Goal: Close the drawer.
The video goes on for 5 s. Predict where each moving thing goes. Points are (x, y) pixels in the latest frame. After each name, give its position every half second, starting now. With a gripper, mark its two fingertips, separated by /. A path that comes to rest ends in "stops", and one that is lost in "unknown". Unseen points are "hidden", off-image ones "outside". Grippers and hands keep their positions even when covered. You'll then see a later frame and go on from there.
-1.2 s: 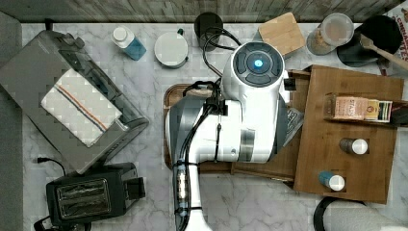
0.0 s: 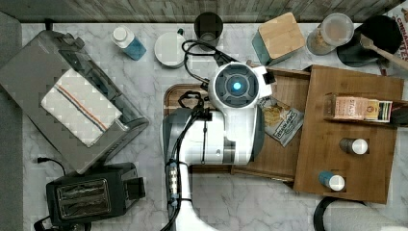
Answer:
wooden drawer with black handle: (275, 122) (275, 122) (275, 122) (275, 122) (277, 122) (284, 123) (303, 126) (324, 129) (335, 131) stops
gray bag of chips: (275, 117) (275, 117) (275, 117) (275, 117) (276, 117) (283, 118) (302, 121) hidden hidden hidden hidden
gripper: (227, 99)/(222, 96) (208, 105)/(203, 104) (206, 109)/(201, 109) (212, 113)/(208, 112) (217, 116)/(212, 116) (224, 112)/(219, 113) (243, 115)/(237, 115) (277, 117)/(272, 117) (285, 118)/(280, 118) stops

